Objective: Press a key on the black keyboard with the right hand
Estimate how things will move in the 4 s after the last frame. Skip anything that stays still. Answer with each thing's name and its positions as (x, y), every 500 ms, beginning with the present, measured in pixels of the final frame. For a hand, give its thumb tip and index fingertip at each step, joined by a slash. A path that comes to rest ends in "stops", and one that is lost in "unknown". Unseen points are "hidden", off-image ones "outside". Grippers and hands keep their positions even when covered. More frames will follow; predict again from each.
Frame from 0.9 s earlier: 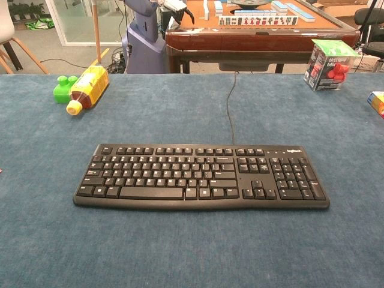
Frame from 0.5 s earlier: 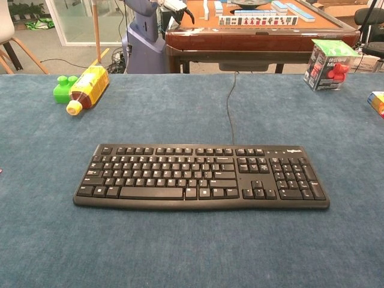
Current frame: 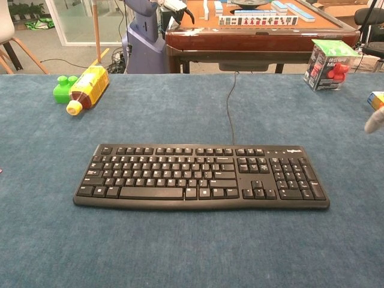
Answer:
right robot hand: (383, 129)/(368, 130) (307, 125)/(282, 129) (252, 138)/(229, 140) (230, 153)/(209, 156) (227, 159)/(206, 163) (225, 162)/(205, 167) (228, 151)/(206, 154) (303, 127)/(288, 138) outside

